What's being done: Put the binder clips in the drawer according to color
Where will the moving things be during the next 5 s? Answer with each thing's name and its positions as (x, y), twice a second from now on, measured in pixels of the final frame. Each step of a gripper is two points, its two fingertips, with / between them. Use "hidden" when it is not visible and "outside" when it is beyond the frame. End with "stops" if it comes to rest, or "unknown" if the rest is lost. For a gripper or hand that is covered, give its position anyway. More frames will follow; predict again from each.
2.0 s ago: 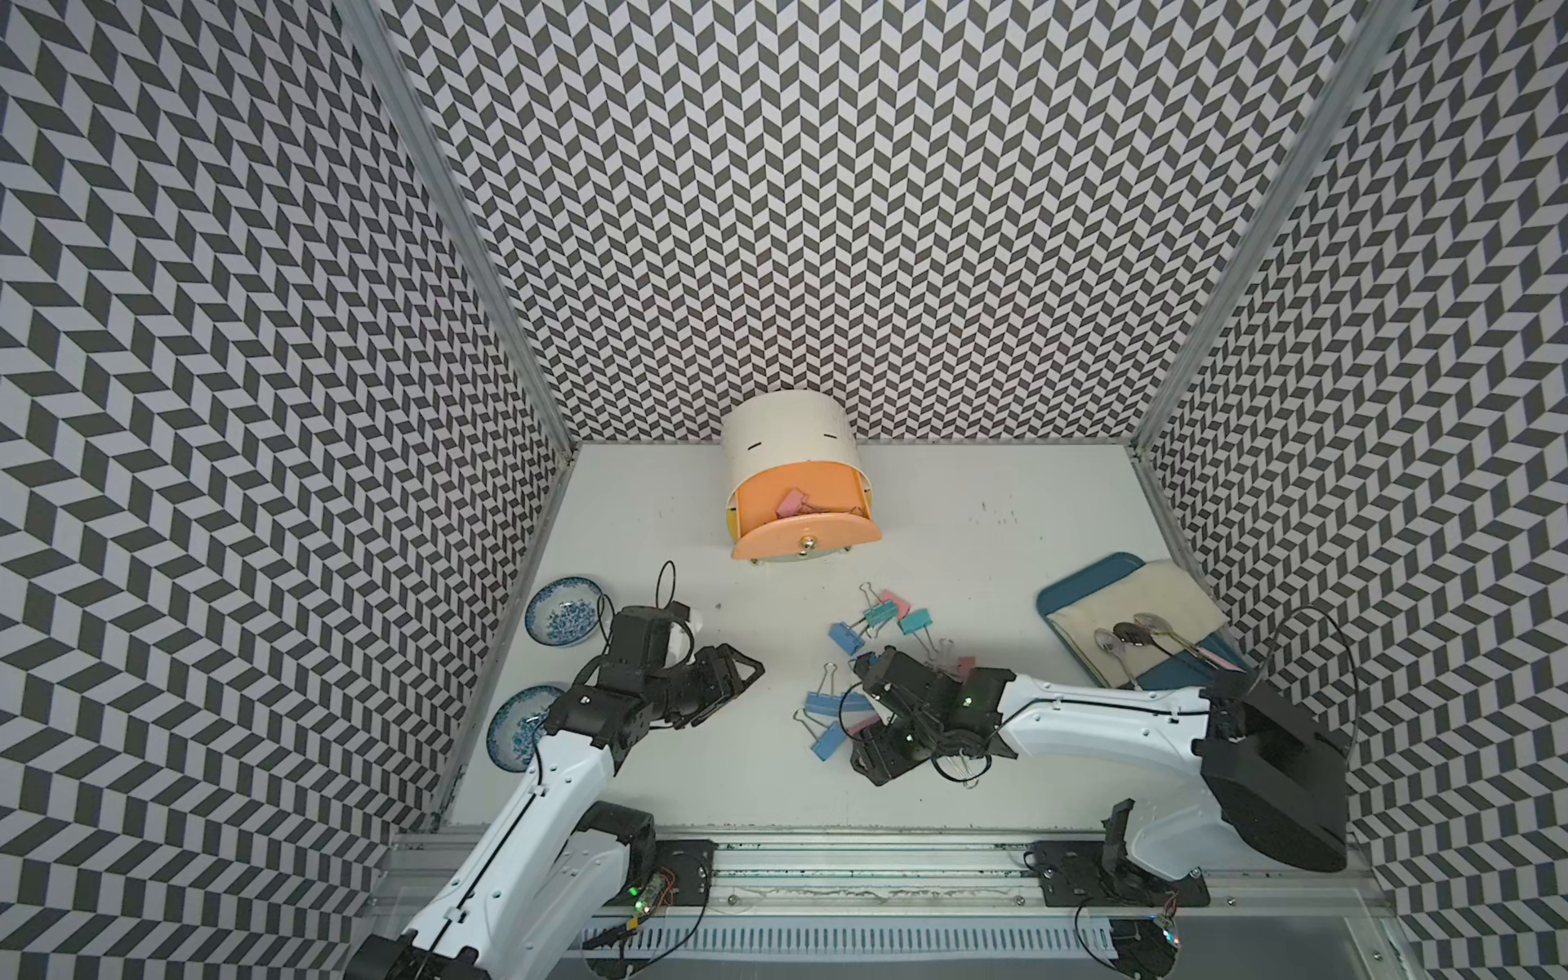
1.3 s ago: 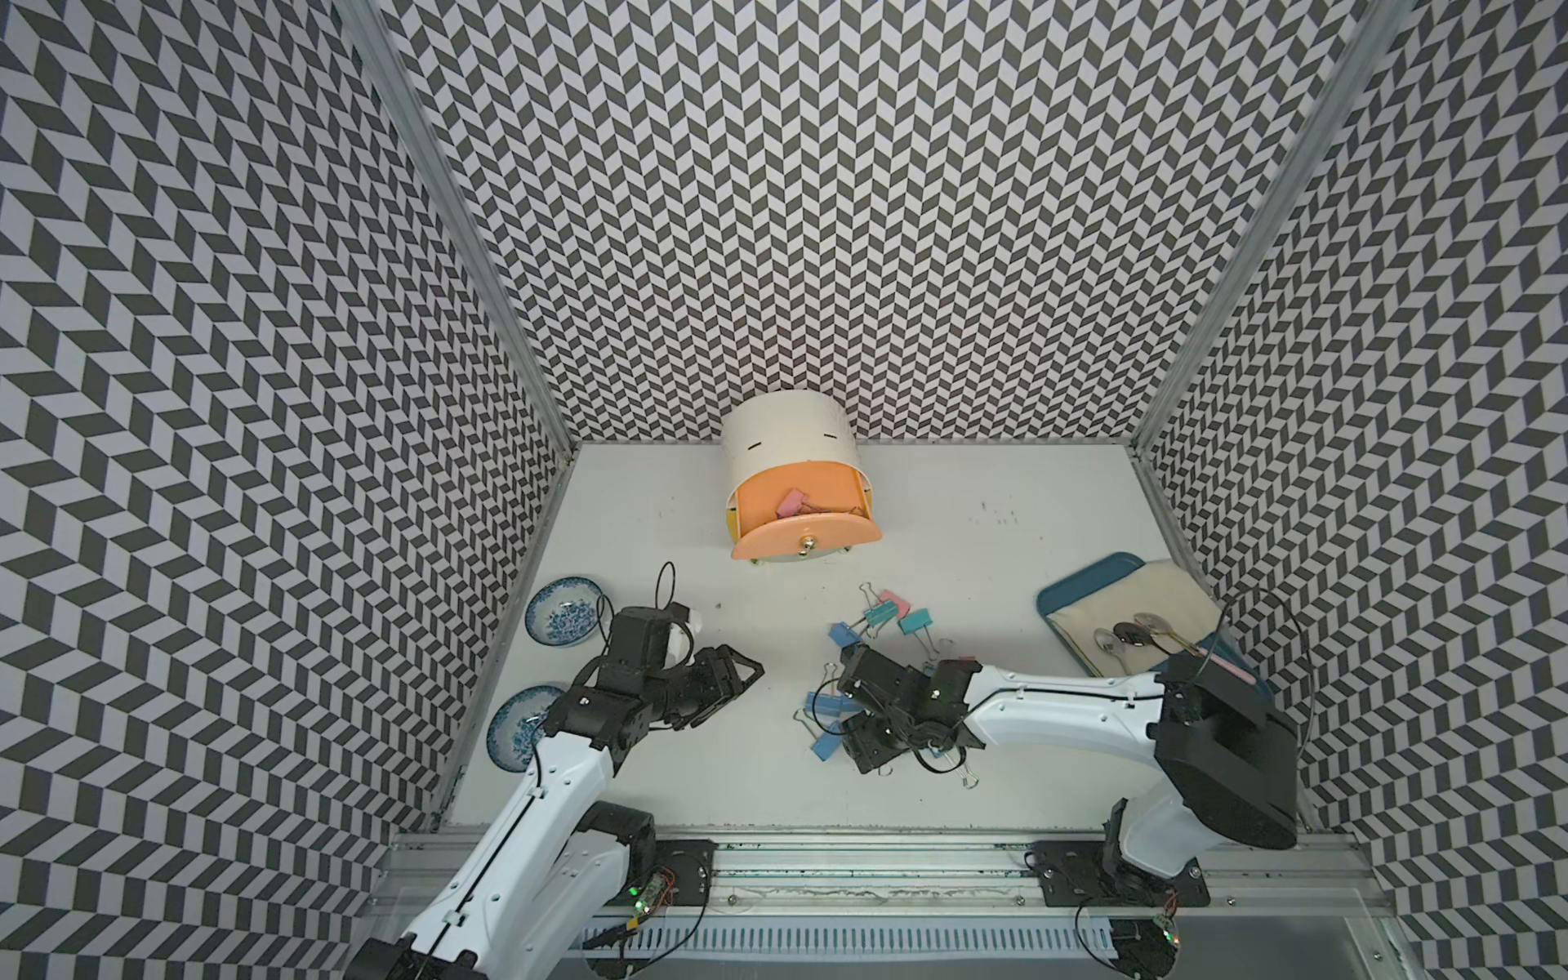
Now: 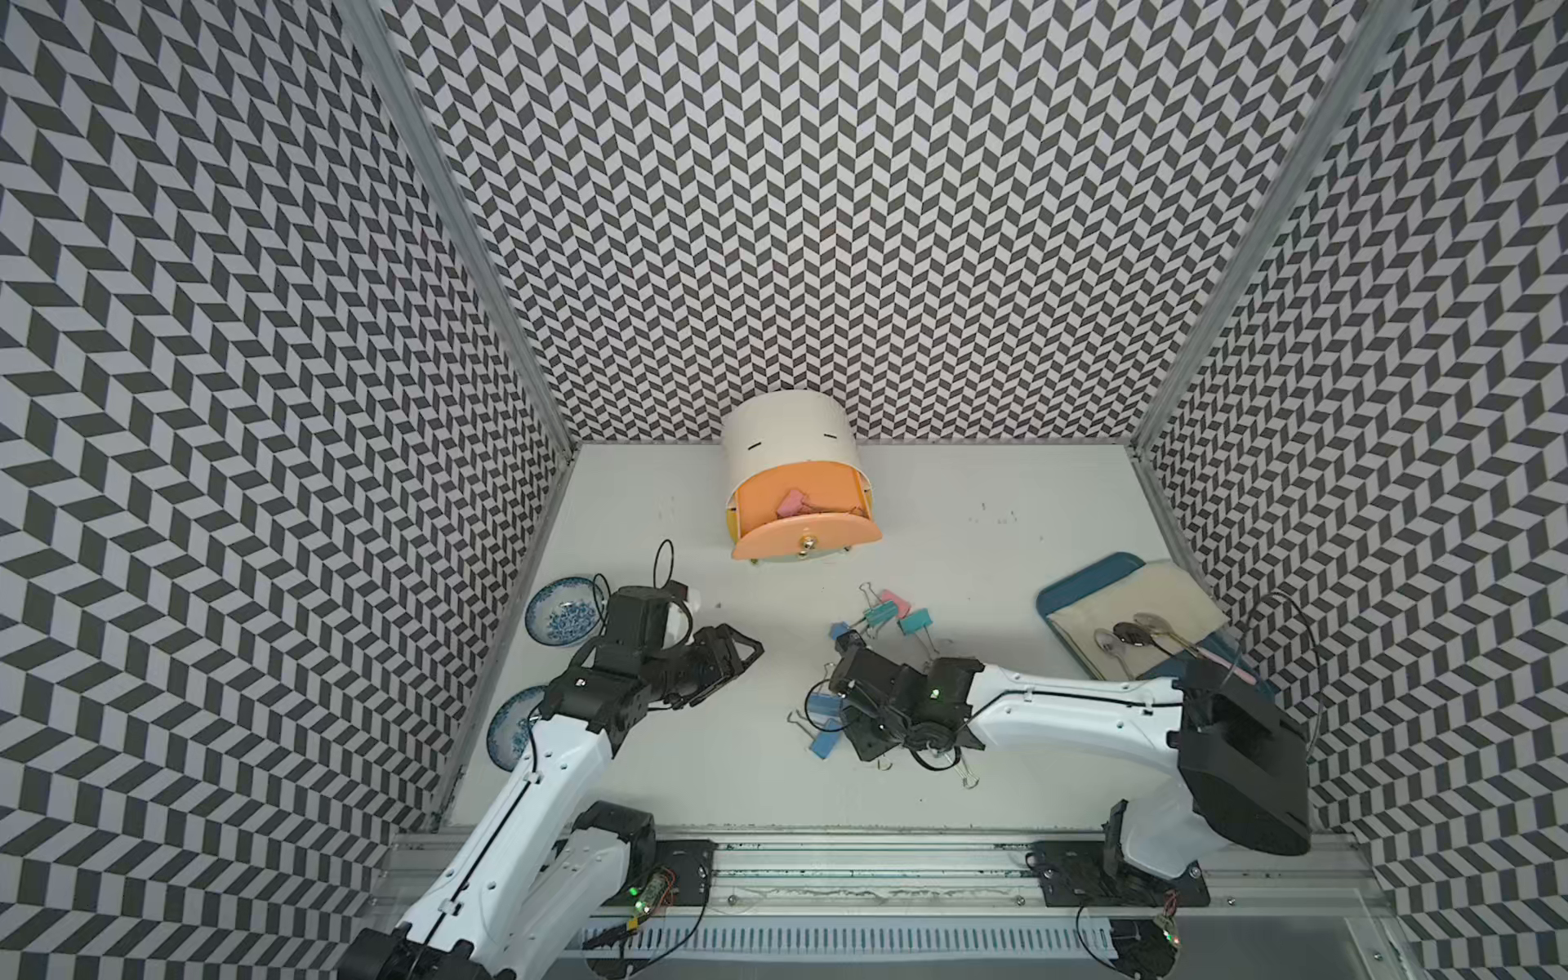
robot's left gripper: (735, 667)/(761, 649) (736, 635)/(762, 616) (746, 556)/(767, 538) (749, 495)/(765, 475) (745, 488)/(760, 467) (744, 489)/(760, 468) (745, 492)/(760, 471) (742, 496)/(758, 474) (727, 503)/(749, 483) (718, 538)/(742, 519) (714, 596)/(738, 576)
robot's right gripper: (848, 731)/(877, 714) (832, 690)/(863, 672) (834, 541)/(866, 531) (796, 452)/(827, 446) (801, 435)/(832, 424) (798, 462)/(827, 449) (792, 468)/(828, 452) (793, 463)/(831, 446) (817, 434)/(858, 419) (869, 438)/(909, 431) (920, 455)/(959, 455)

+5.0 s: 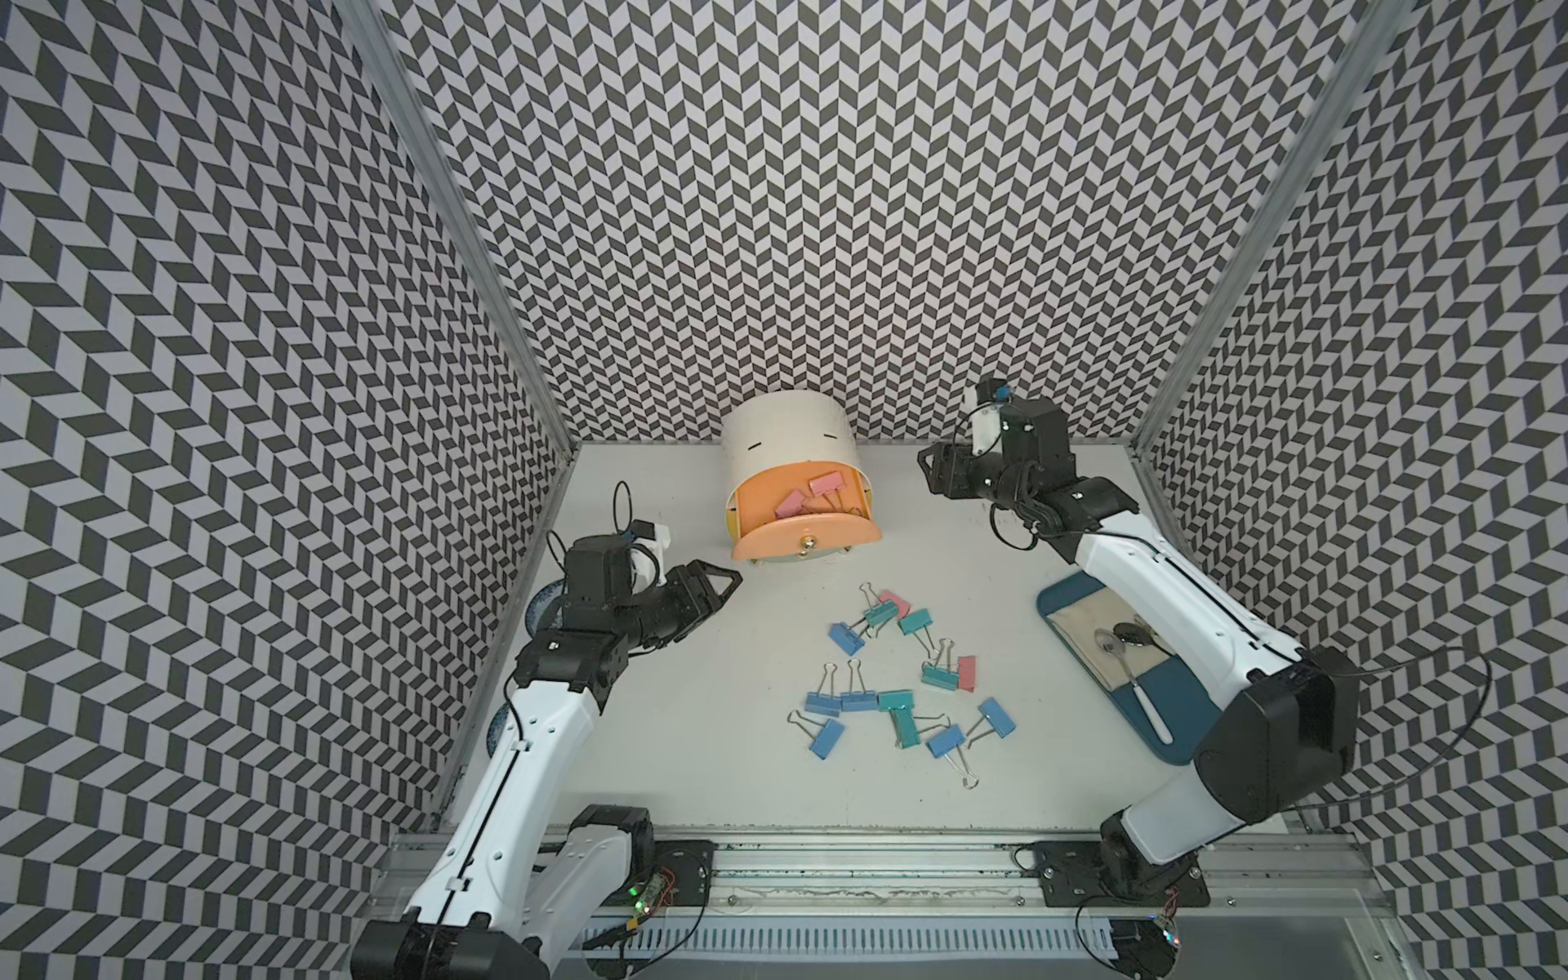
teal binder clip: (941, 671) (941, 671) (941, 671) (941, 671) (932, 674) (921, 678) (909, 685) stops
robot's left gripper: (714, 596)/(738, 576) (718, 656)/(740, 634) (723, 681)/(745, 658) stops
robot's right gripper: (920, 455)/(959, 455) (940, 515)/(967, 518) (941, 597)/(967, 601) (934, 631)/(961, 633) (923, 668)/(951, 670) (899, 677)/(925, 676) (873, 684)/(900, 681) (898, 646)/(928, 645) (924, 679)/(957, 679) (932, 695)/(966, 697) (934, 702)/(971, 705)

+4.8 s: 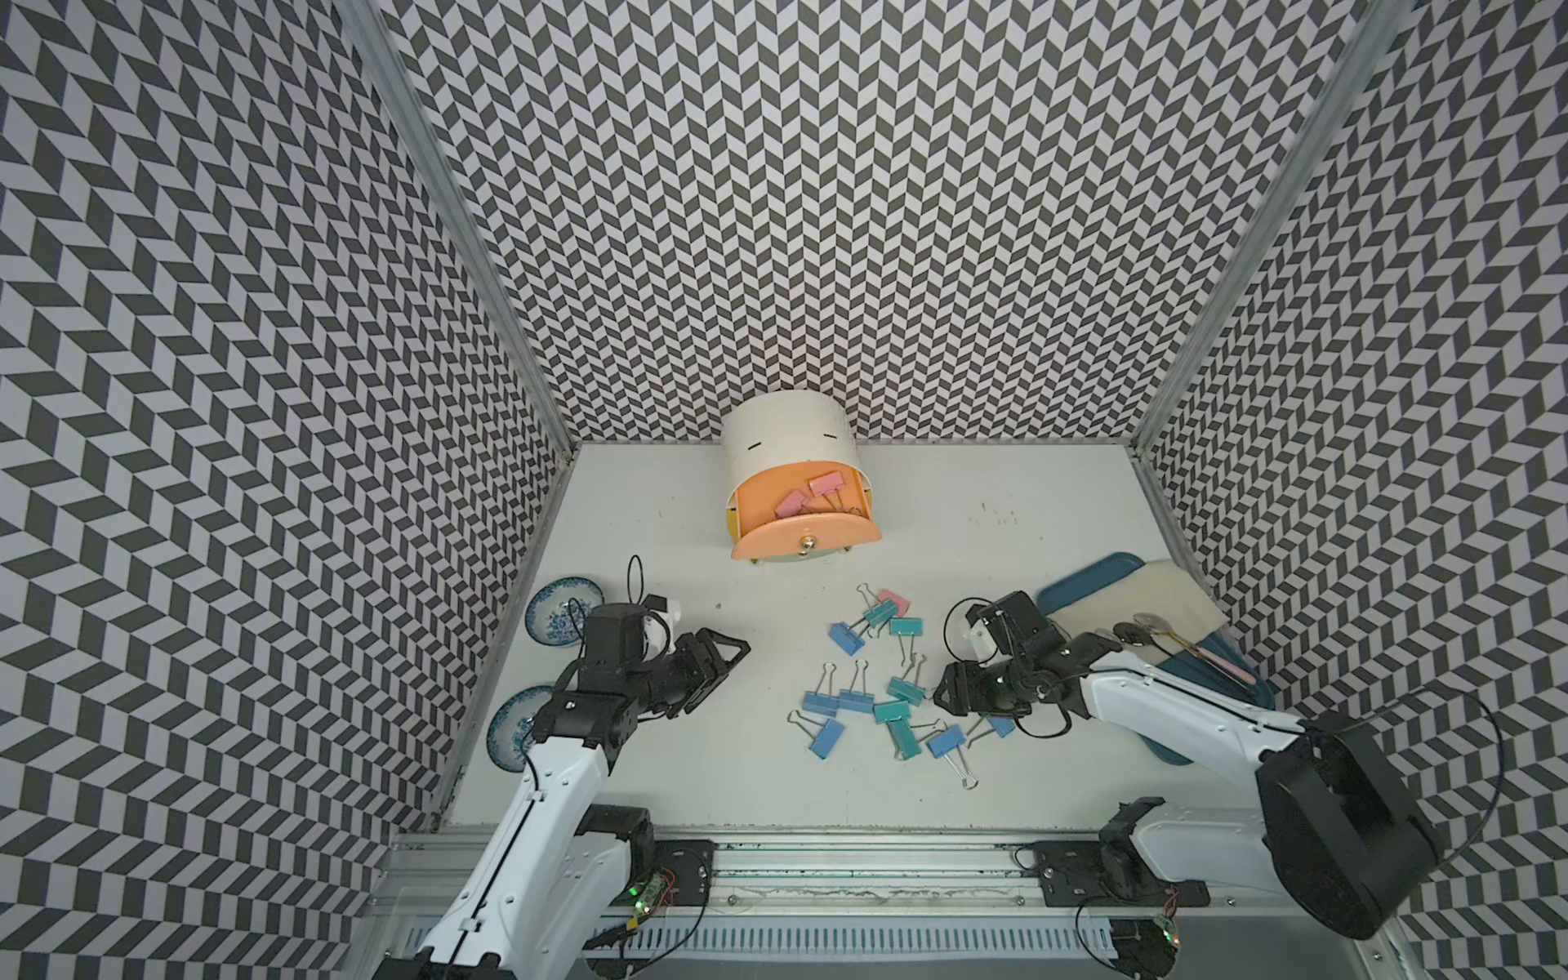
pink binder clip: hidden hidden hidden (953, 657) (953, 655) (952, 654) (951, 654) (951, 654) (953, 647) (980, 590) (990, 537)
robot's left gripper: (727, 670)/(748, 647) (728, 666)/(749, 643) (727, 659)/(748, 637) (727, 660)/(748, 638) (726, 651)/(748, 630) (726, 649)/(748, 628) (726, 649)/(748, 628) (726, 649)/(748, 628) (726, 648)/(747, 627) (721, 622)/(743, 602) (710, 566)/(735, 546)
robot's right gripper: (935, 701)/(970, 703) (928, 681)/(966, 685) (916, 648)/(957, 650) (913, 627)/(954, 629) (935, 630)/(978, 641) (933, 628)/(983, 647) (941, 632)/(983, 650) (944, 637)/(978, 651) (948, 630)/(977, 642) (974, 571)/(1004, 585) (987, 512)/(1017, 527)

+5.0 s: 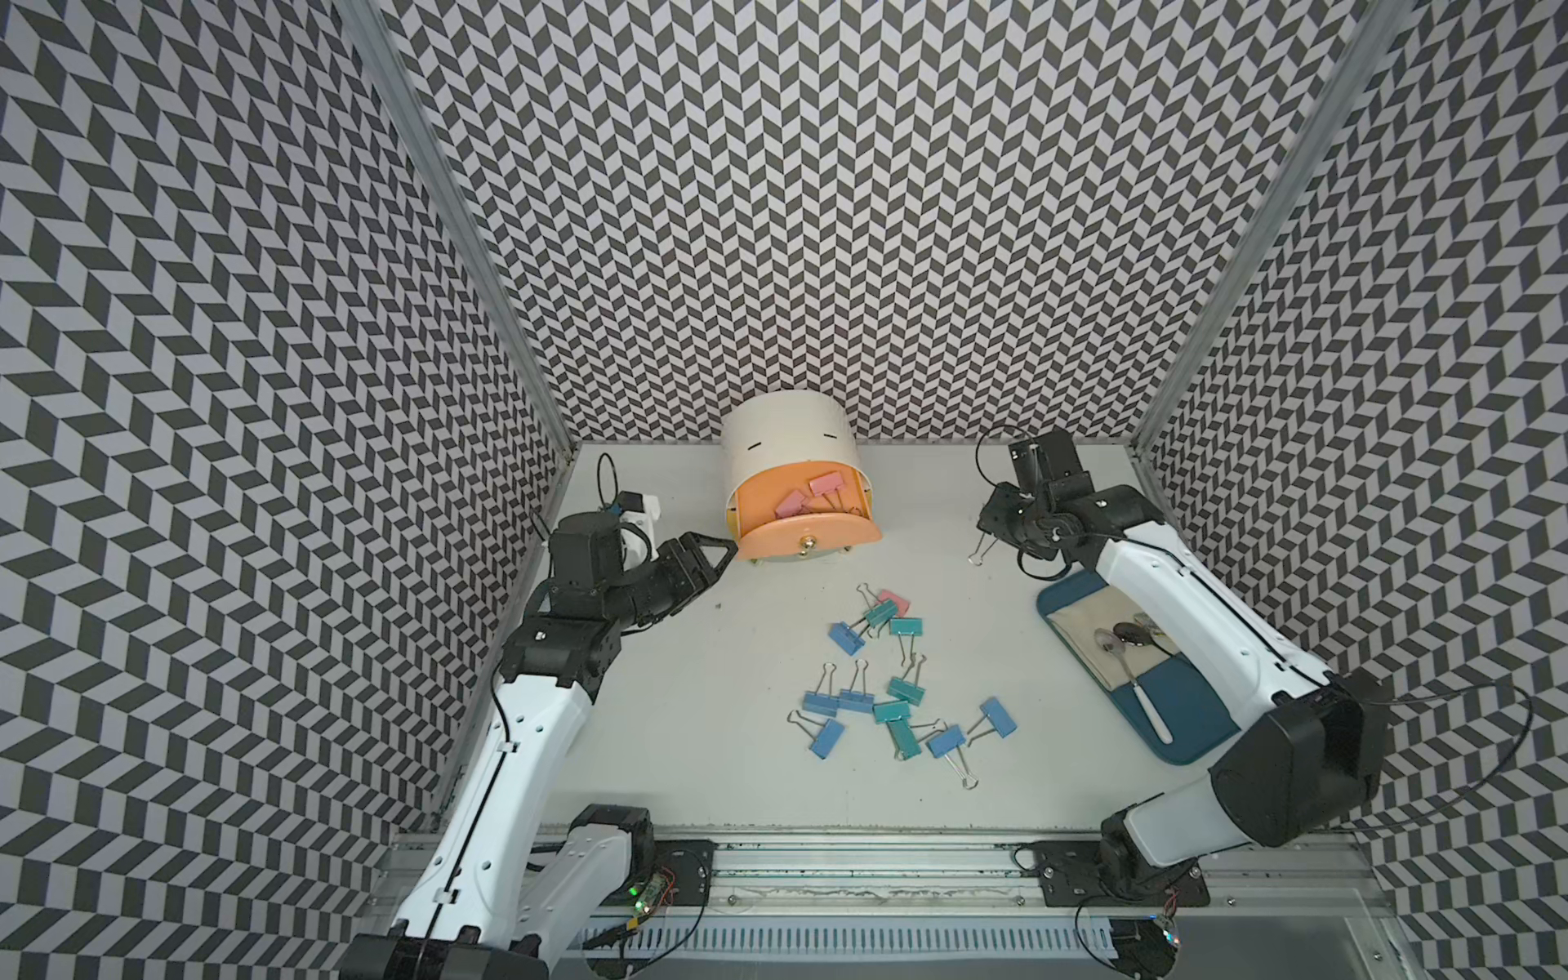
pink binder clip: (990, 537) (975, 480) (916, 468) (838, 472) (787, 473) (774, 490) (762, 510) stops
robot's left gripper: (710, 566)/(735, 546) (710, 529)/(735, 509) (718, 516)/(742, 497) (718, 523)/(741, 504) (713, 536)/(736, 516) (712, 537)/(735, 517) (711, 538)/(734, 518) (706, 548)/(729, 528) (708, 608)/(731, 587) (709, 626)/(731, 604) (708, 632)/(731, 610)
robot's right gripper: (987, 512)/(1017, 527) (970, 453)/(998, 470) (906, 445)/(932, 459) (803, 440)/(828, 449) (771, 450)/(798, 456) (768, 441)/(804, 446) (774, 430)/(810, 434) (878, 421)/(909, 430) (932, 473)/(959, 485) (924, 555)/(940, 564) (892, 588)/(900, 593)

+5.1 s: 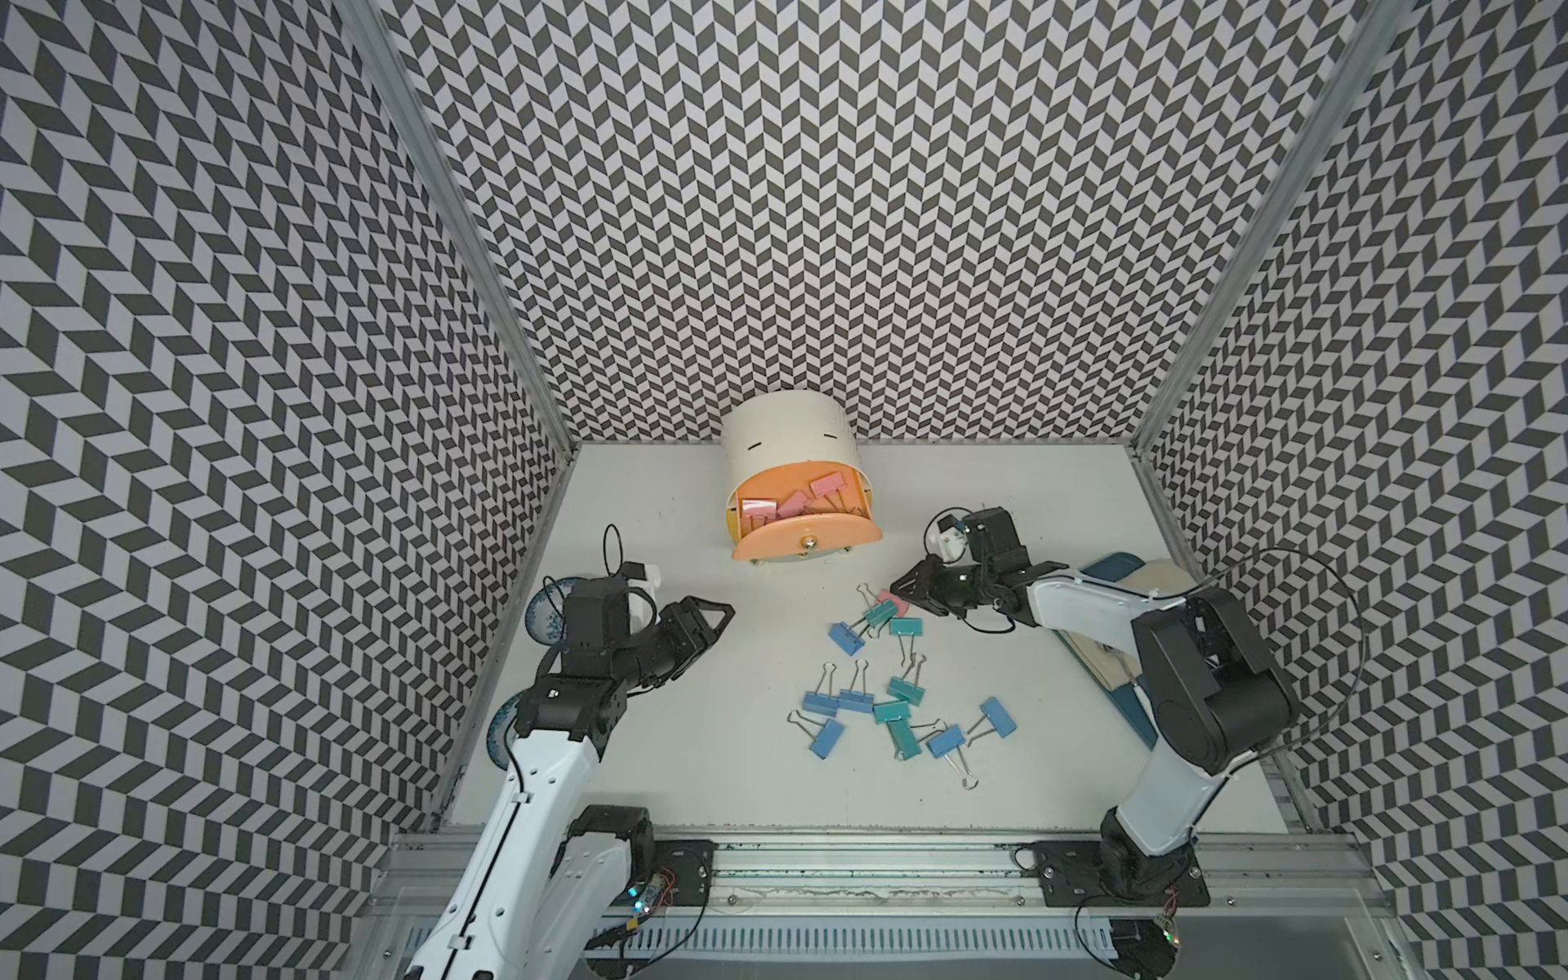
pink binder clip: (889, 605) (884, 607) (878, 610) (881, 606) (889, 600) (914, 588) (931, 578) stops
robot's right gripper: (890, 589)/(898, 594) (876, 603)/(882, 607) (862, 613)/(868, 616) (865, 601)/(871, 604) (883, 594)/(888, 597) (911, 585)/(915, 588) (932, 567)/(938, 570) (930, 556)/(938, 558) (937, 521)/(962, 530) (939, 534)/(974, 550) (919, 556)/(958, 570)

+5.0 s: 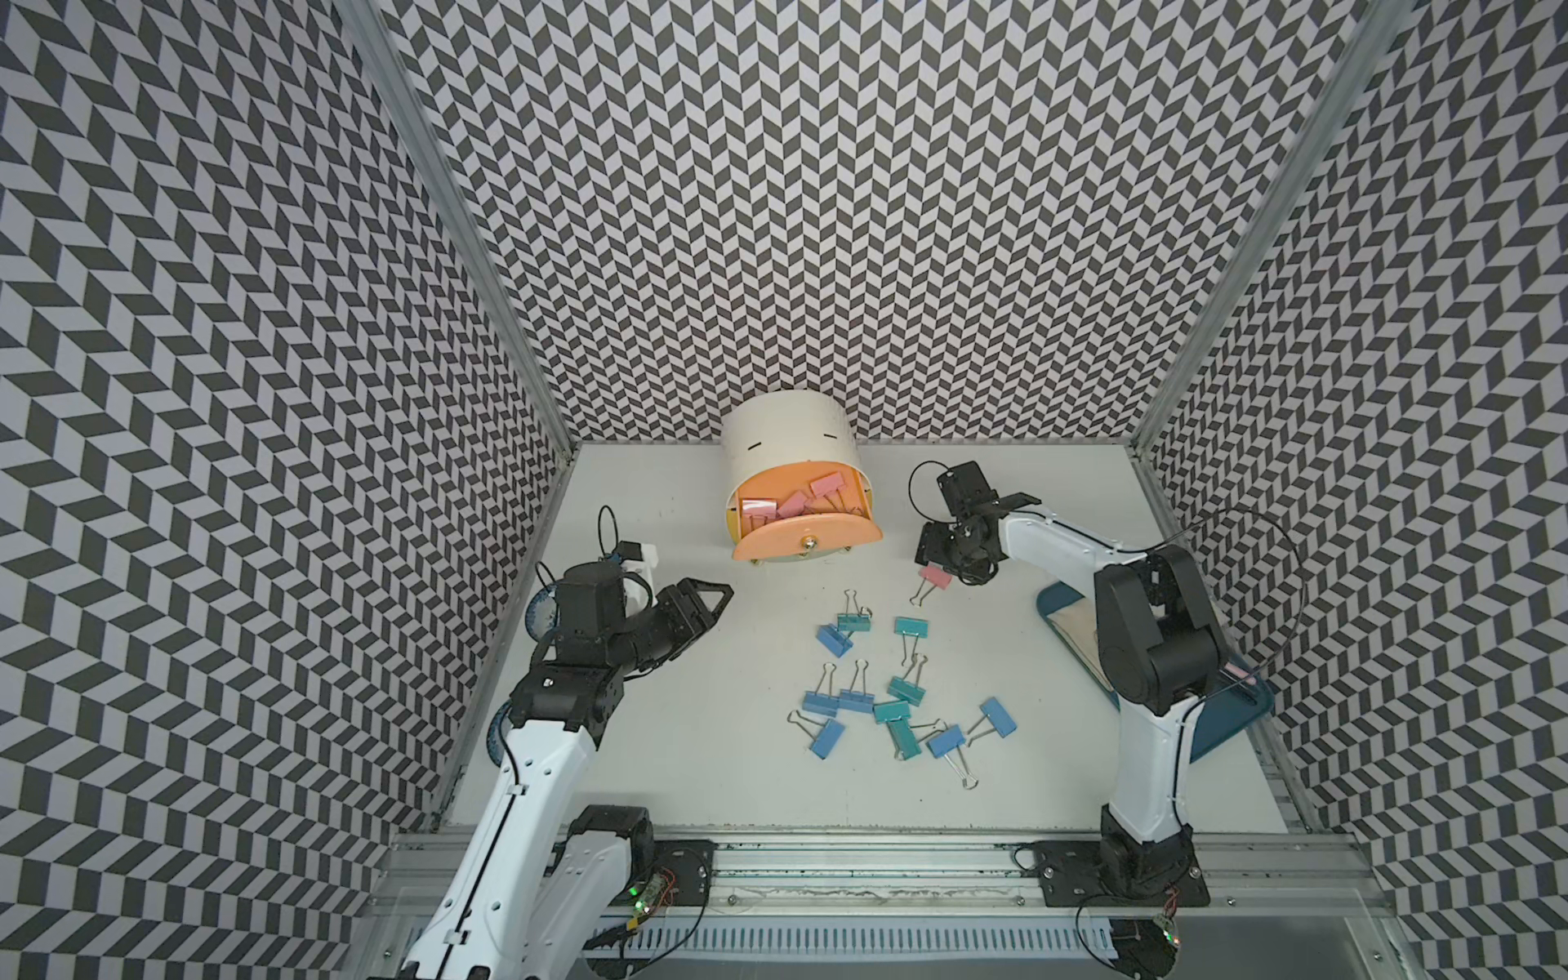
pink binder clip: (931, 578) (931, 578) (930, 578) (931, 570) (938, 550) (945, 530) (943, 476) (874, 435) (827, 451) (823, 470) (831, 492)
robot's left gripper: (706, 610)/(729, 590) (706, 610)/(729, 590) (706, 610)/(729, 589) (702, 609)/(726, 588) (701, 609)/(724, 588) (698, 601)/(722, 580) (697, 554)/(720, 533) stops
robot's right gripper: (919, 556)/(958, 570) (914, 557)/(952, 570) (916, 563)/(951, 574) (920, 566)/(947, 573) (931, 572)/(958, 578) (940, 533)/(967, 540) (941, 452)/(969, 461) (874, 406)/(897, 419) (817, 429)/(840, 443) stops

